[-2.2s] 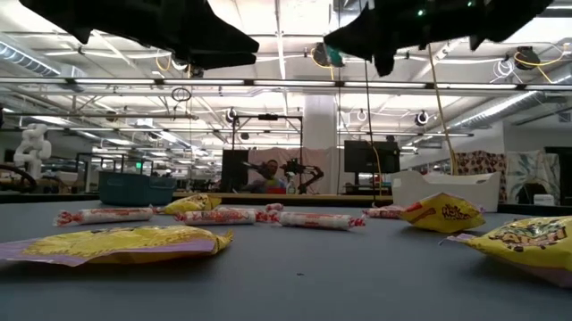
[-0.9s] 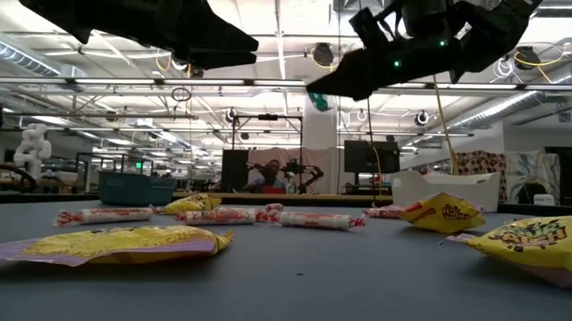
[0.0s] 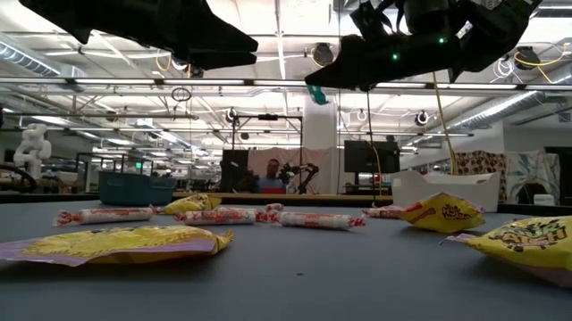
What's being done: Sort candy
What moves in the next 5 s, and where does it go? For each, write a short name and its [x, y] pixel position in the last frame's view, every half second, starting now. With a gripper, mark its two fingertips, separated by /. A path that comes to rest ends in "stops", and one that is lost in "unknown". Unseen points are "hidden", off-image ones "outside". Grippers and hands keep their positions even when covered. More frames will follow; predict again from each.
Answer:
small teal wrapped candy: [316, 93] [314, 90] [313, 89] [321, 94] [356, 111] [397, 134] [438, 160] hidden hidden hidden hidden
robot's left gripper: [256, 58]/[257, 46] [256, 60]/[256, 48] [255, 62]/[256, 49] [255, 62]/[256, 49] [254, 65]/[255, 53] [254, 67]/[255, 56] [253, 67]/[255, 56] [251, 74]/[252, 65] [240, 85]/[247, 88] [208, 144]/[214, 141] [193, 174]/[190, 170]
robot's right gripper: [307, 80]/[309, 80] [307, 78]/[309, 82] [307, 79]/[309, 84] [307, 82]/[309, 86] [325, 109]/[327, 112] [395, 130]/[398, 130] [431, 166]/[434, 165] [427, 169]/[439, 167] [387, 85]/[395, 97] [378, 68]/[377, 83] [363, 87]/[359, 102]

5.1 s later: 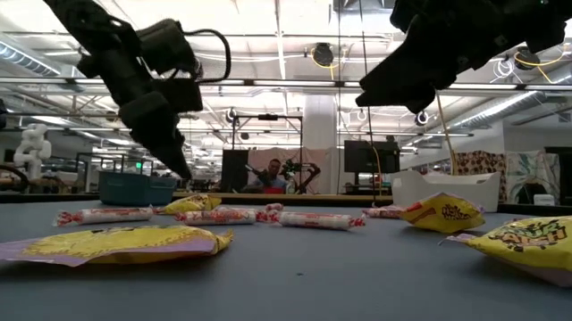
yellow candy packet: [190, 205] [190, 204] [202, 196] [215, 175] [226, 127] [231, 98] [231, 97] [230, 96] [221, 104] [179, 146] [167, 159]
robot's left gripper: [188, 180]/[183, 175] [187, 211]/[179, 210] [194, 207]/[191, 206] [208, 178]/[208, 178] [220, 117]/[220, 116] [220, 100]/[220, 99] [219, 100]/[220, 99] [220, 99]/[220, 99] [221, 98]/[221, 98] [166, 142]/[167, 142] [144, 147]/[144, 147]
robot's right gripper: [361, 84]/[357, 100] [358, 66]/[351, 88] [356, 63]/[349, 83] [348, 73]/[343, 86] [335, 74]/[334, 83] [332, 78]/[333, 88] stops

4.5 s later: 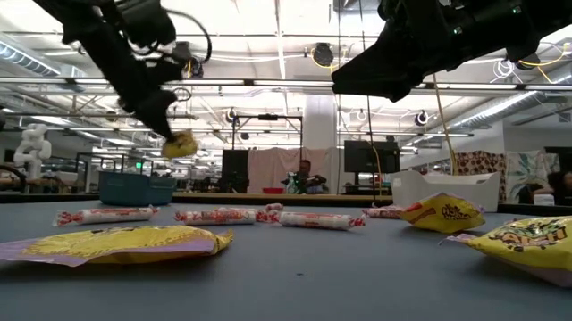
yellow candy packet: [180, 145] [168, 158] [157, 169] hidden hidden hidden hidden hidden hidden hidden hidden
robot's left gripper: [170, 140]/[170, 140] [144, 147]/[145, 147] [145, 166]/[145, 166] [145, 163]/[160, 166] [193, 131]/[204, 129] [215, 112]/[224, 108] [217, 110]/[225, 105] stops
robot's right gripper: [332, 78]/[333, 89] [332, 77]/[333, 89] [332, 77]/[333, 89] [343, 111]/[348, 120] [377, 153]/[389, 155] [391, 185]/[409, 185] [411, 208]/[429, 204] [421, 212]/[430, 210] [413, 212]/[430, 208] [413, 218]/[419, 217] [409, 191]/[410, 191]

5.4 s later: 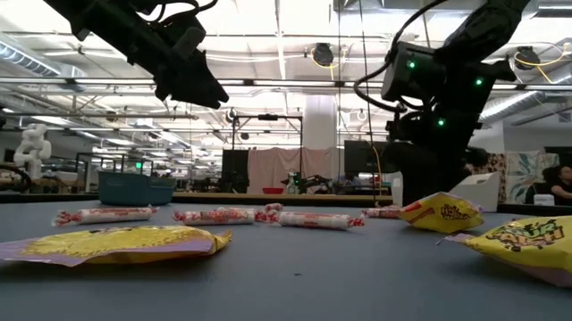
yellow candy packet: [411, 210] [403, 207] [372, 172] [341, 138] [315, 110] [315, 109] [313, 108] [294, 83] [277, 53] [272, 39] [272, 38]
robot's left gripper: [220, 105]/[227, 99] [220, 105]/[227, 99] [222, 104]/[229, 97] [269, 92]/[276, 80] [293, 97]/[307, 77] [308, 99]/[317, 90] [311, 96]/[312, 95] [295, 67]/[295, 66] [266, 30]/[266, 29] [265, 25]/[265, 25] [265, 25]/[265, 26]
robot's right gripper: [406, 211]/[427, 207] [410, 220]/[417, 219] [396, 194]/[396, 194] [347, 148]/[347, 148] [323, 116]/[323, 116] [322, 114]/[322, 114] [322, 114]/[322, 114] [333, 107]/[341, 115] [352, 126]/[359, 129] [349, 124]/[351, 121] [347, 123]/[347, 117]

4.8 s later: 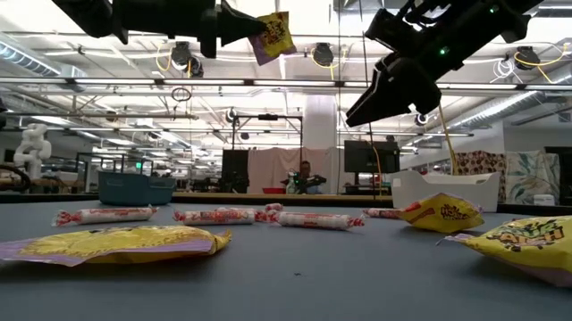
yellow candy packet: [272, 37] [272, 38] [255, 69] [238, 99] [212, 129] [151, 156] [147, 168] hidden hidden hidden hidden
yellow and red candy packet: [442, 213] [442, 213] [442, 213] [442, 213] [442, 213] [442, 213] [442, 213] [442, 213] [442, 213] [441, 211] [432, 203]
robot's left gripper: [265, 25]/[265, 26] [265, 26]/[265, 26] [263, 52]/[263, 50] [258, 68]/[259, 67] [209, 118]/[210, 118] [152, 145]/[154, 145] [146, 156]/[154, 157] [174, 138]/[192, 141] [222, 100]/[235, 93] [234, 74]/[241, 59] [245, 85]/[250, 70]
robot's right gripper: [347, 123]/[348, 117] [346, 121]/[346, 115] [343, 117]/[345, 113] [341, 115]/[344, 112] [341, 114]/[344, 111] [341, 114]/[344, 111] [341, 114]/[344, 112] [354, 126]/[354, 129] [407, 107]/[396, 134] [429, 166]/[412, 182] [437, 229]/[424, 220]

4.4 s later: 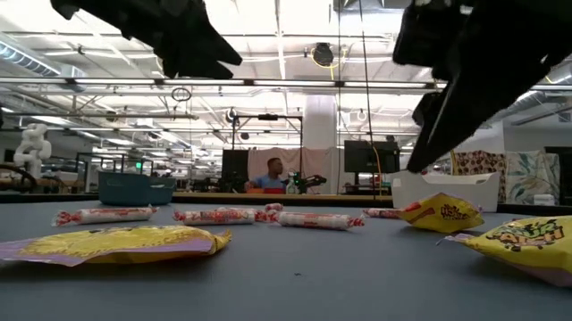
yellow and red candy packet: [442, 213] [434, 205] [426, 197] [392, 143] [354, 24] [344, 22] [344, 36] [344, 42] stops
robot's left gripper: [233, 75]/[241, 60] [244, 80]/[249, 64] [246, 88]/[251, 74] [255, 70]/[259, 48] [259, 60]/[261, 41] [267, 42]/[271, 28] [268, 62]/[277, 55] [268, 67]/[276, 60] [267, 68]/[275, 62] [266, 73]/[273, 69] [266, 74]/[272, 69]
robot's right gripper: [429, 146]/[410, 169] [430, 216]/[417, 210] [436, 230]/[430, 225] [374, 159]/[370, 160] [350, 11]/[347, 16] [337, 11]/[337, 17] [337, 37]/[338, 42] [336, 38]/[337, 41] stops

